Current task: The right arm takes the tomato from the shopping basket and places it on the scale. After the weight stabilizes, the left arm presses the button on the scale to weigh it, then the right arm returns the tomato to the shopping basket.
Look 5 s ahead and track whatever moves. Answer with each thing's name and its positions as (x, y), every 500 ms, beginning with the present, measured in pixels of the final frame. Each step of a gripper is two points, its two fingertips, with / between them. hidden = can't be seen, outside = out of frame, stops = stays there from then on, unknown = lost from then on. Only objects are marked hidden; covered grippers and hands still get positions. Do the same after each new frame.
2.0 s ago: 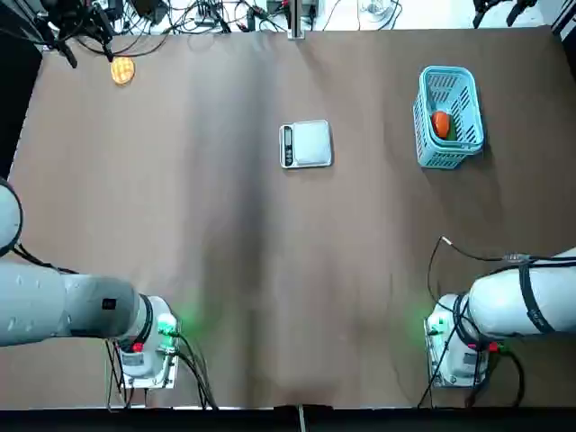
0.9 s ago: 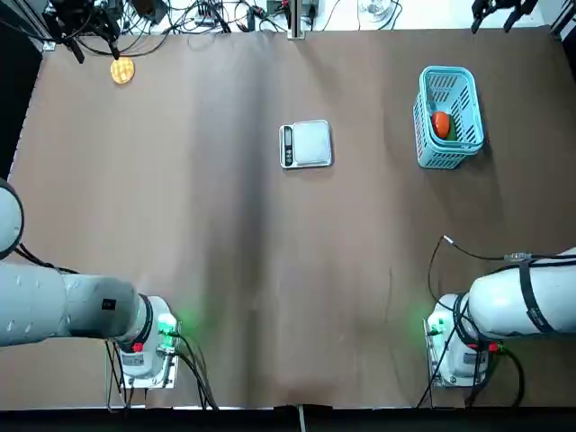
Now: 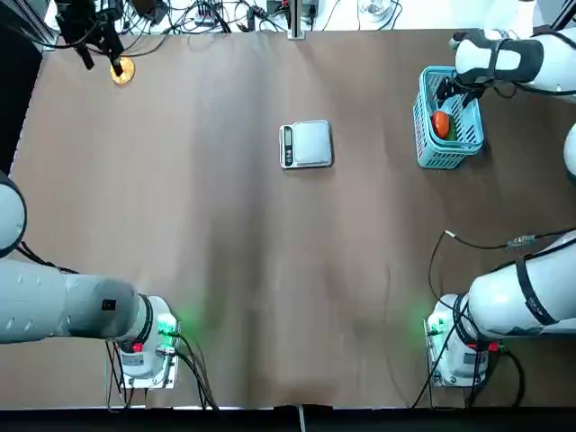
red tomato: (440, 124) (440, 124) (442, 125) (442, 125) (442, 125) (442, 123) (443, 114) (449, 87) (400, 78) (366, 93) (338, 117)
left gripper: (90, 68)/(120, 75) (113, 67)/(135, 79) (129, 76)/(132, 75) (129, 71)/(132, 71) (133, 74)/(137, 74) (139, 76)/(142, 76) (141, 77)/(145, 77) (142, 77)/(145, 77) (146, 80)/(149, 80) (166, 83)/(169, 83) (192, 86)/(195, 86)
right gripper: (439, 105)/(464, 107) (435, 111)/(459, 113) (433, 120)/(455, 122) (432, 118)/(453, 122) (433, 119)/(452, 122) (434, 117)/(451, 118) (436, 107)/(455, 107) (442, 81)/(462, 81) (392, 71)/(412, 70) (359, 86)/(377, 86) (331, 109)/(348, 112)

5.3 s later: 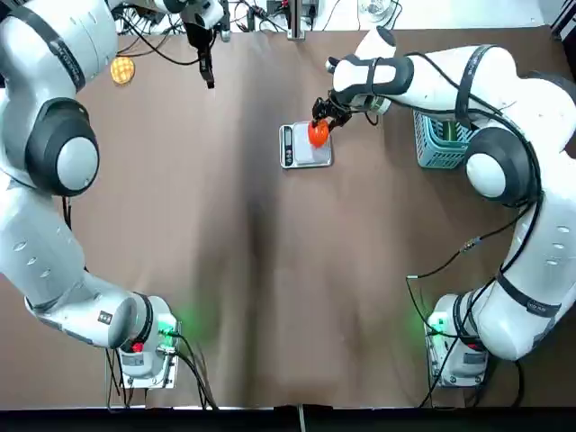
left gripper: (209, 87)/(212, 87) (220, 94)/(223, 94) (232, 94)/(236, 94) (239, 95)/(242, 95) (243, 92)/(246, 92) (257, 110)/(260, 110) (267, 121)/(269, 121) (272, 128)/(275, 128) (277, 134)/(280, 134) (282, 141)/(284, 141) (285, 148)/(287, 148)
right gripper: (313, 125)/(328, 130) (312, 123)/(330, 129) (313, 121)/(334, 126) (339, 85)/(360, 90) (388, 49)/(413, 46) (434, 41)/(465, 40) (449, 27)/(482, 27) (451, 21)/(483, 22) (449, 22)/(481, 23) (452, 23)/(484, 23) (468, 16)/(500, 16)

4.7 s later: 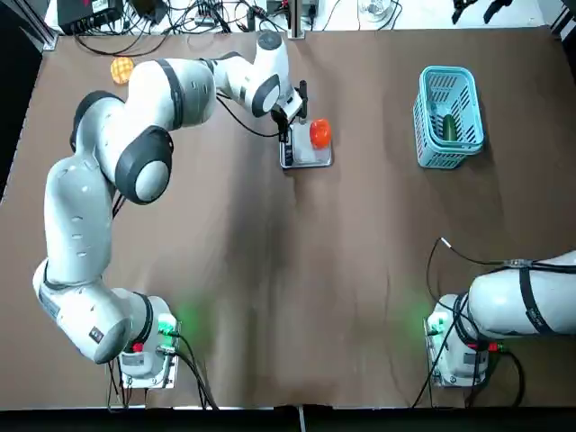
left gripper: (283, 143)/(285, 143) (285, 149)/(288, 149) (285, 151)/(288, 151) (286, 152)/(288, 152) (286, 154)/(289, 154) (287, 155)/(290, 155) (284, 148)/(286, 148) (269, 119)/(272, 119) (237, 81)/(240, 81) (198, 69)/(201, 69) (166, 61)/(170, 61)
right gripper: (454, 23)/(486, 23) (474, 13)/(506, 13) stops

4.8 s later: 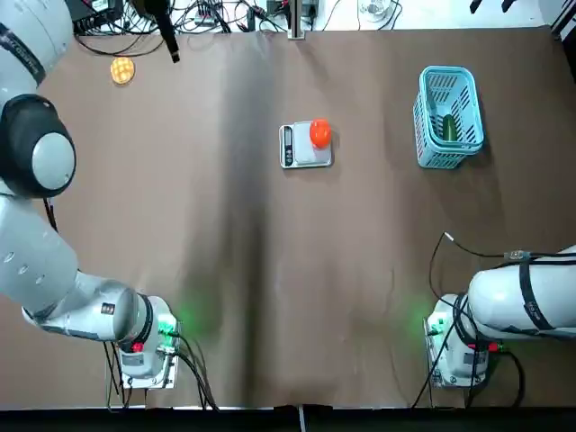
left gripper: (175, 61)/(178, 61) (152, 59)/(157, 60) (108, 44)/(132, 52) (94, 42)/(122, 47) (83, 42)/(115, 43) (74, 42)/(108, 39) (72, 45)/(107, 42) (71, 49)/(106, 45) stops

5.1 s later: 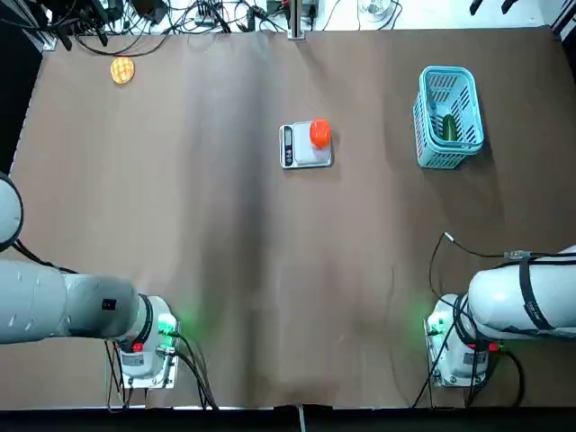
right gripper: (472, 14)/(504, 13) (473, 16)/(505, 15) (474, 18)/(506, 17) (470, 22)/(501, 21) (396, 56)/(420, 60) (339, 94)/(358, 102) (327, 112)/(346, 117) (315, 130)/(334, 133) (317, 128)/(338, 129) (318, 126)/(338, 129) (315, 131)/(333, 135)

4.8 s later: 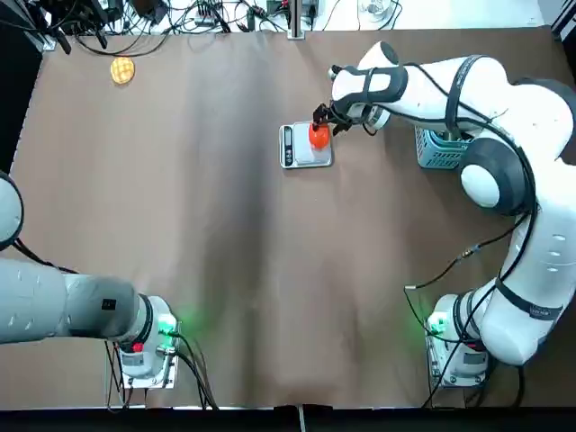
red tomato: (319, 134) (319, 134) (319, 134) (319, 130) (319, 125) (368, 99) (415, 77) (442, 79) (458, 89) (454, 99) (450, 107)
right gripper: (315, 131)/(334, 134) (314, 131)/(333, 135) (313, 131)/(331, 137) (312, 127)/(330, 133) (311, 123)/(329, 129) (360, 97)/(380, 98) (406, 75)/(427, 71) (431, 82)/(453, 72) (447, 90)/(473, 84) (442, 99)/(467, 94) (437, 106)/(463, 102)

